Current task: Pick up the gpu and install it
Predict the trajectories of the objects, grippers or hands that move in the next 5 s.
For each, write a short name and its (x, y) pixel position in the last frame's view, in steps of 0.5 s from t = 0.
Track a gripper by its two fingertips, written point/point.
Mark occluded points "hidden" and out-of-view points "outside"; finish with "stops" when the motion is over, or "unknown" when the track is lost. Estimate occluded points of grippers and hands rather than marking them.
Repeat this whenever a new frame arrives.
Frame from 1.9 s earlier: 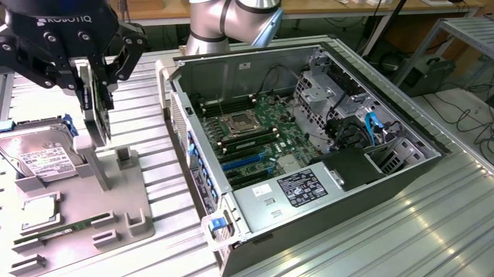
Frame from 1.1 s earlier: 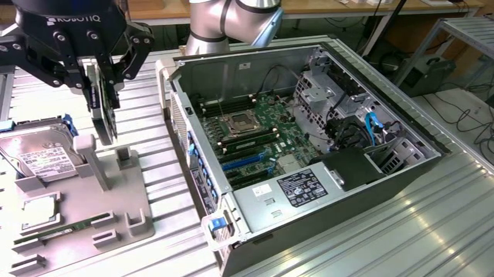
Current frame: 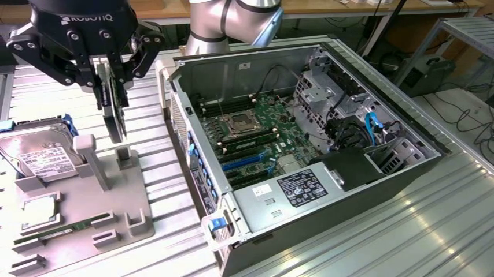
graphics card: (110, 99) (116, 98) (123, 97) (128, 96) (133, 95) (139, 94) (145, 93) (151, 92) (157, 92) (162, 91) (168, 90)
gripper: (123, 103)/(107, 106) (127, 103)/(111, 105) (133, 101)/(117, 104) (137, 101)/(122, 103) (142, 100)/(127, 102) (147, 99)/(132, 101) (153, 98)/(138, 100) (158, 97)/(143, 99) (163, 96)/(148, 98) (168, 95)/(154, 97) (174, 94)/(160, 96)

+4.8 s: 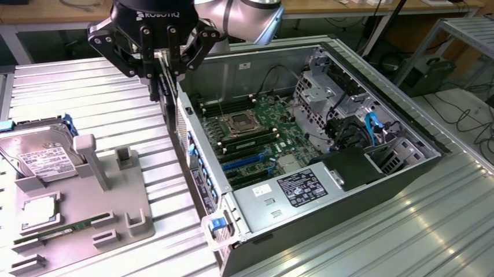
graphics card: (166, 90) (171, 90) (175, 89) (177, 89) (180, 88) (182, 88) (184, 88) (187, 87) (189, 87) (191, 86) (194, 86)
gripper: (171, 95)/(156, 97) (177, 94)/(163, 96) (179, 94)/(165, 95) (182, 93)/(168, 95) (184, 93)/(170, 95) (186, 93)/(173, 94) (188, 92)/(175, 94) (190, 92)/(177, 94) (192, 92)/(179, 93) (194, 91)/(181, 93) (197, 91)/(183, 93)

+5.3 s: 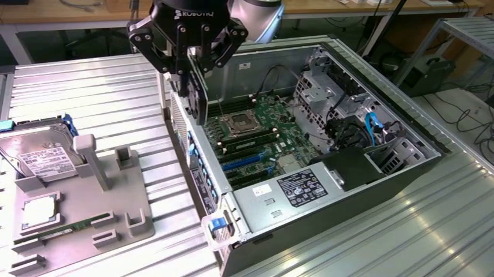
graphics card: (195, 85) (199, 85) (203, 85) (206, 84) (210, 84) (213, 83) (216, 83) (219, 82) (223, 82) (226, 82) (229, 81)
gripper: (198, 91)/(185, 93) (201, 90)/(188, 92) (205, 90)/(192, 92) (208, 89)/(195, 91) (211, 89)/(199, 91) (214, 89)/(202, 91) (217, 89)/(204, 91) (220, 89)/(208, 90) (222, 88)/(210, 90) (226, 88)/(213, 90) (228, 88)/(216, 89)

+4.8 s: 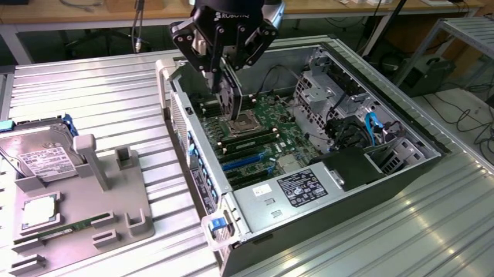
graphics card: (228, 82) (230, 81) (233, 81) (237, 80) (240, 79) (242, 79) (245, 78) (247, 78) (250, 78) (253, 77) (256, 77)
gripper: (227, 88)/(215, 89) (229, 87)/(218, 89) (233, 87)/(222, 89) (236, 87)/(224, 88) (239, 86)/(227, 88) (241, 86)/(230, 88) (244, 86)/(233, 87) (247, 85)/(235, 87) (249, 85)/(238, 86) (252, 84)/(241, 86) (255, 84)/(244, 86)

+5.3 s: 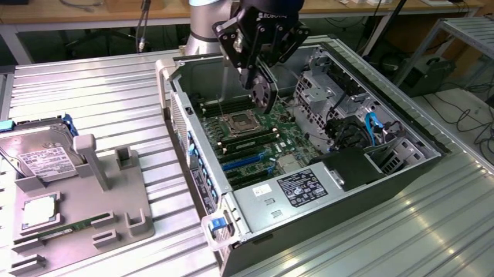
graphics card: (259, 76) (262, 76) (266, 75) (270, 74) (274, 73) (277, 73) (280, 72) stops
gripper: (258, 84)/(247, 85) (261, 83)/(251, 85) (265, 82)/(255, 84) (269, 82)/(259, 83) (273, 81)/(263, 83) (278, 81)/(268, 82) (283, 80)/(273, 81) stops

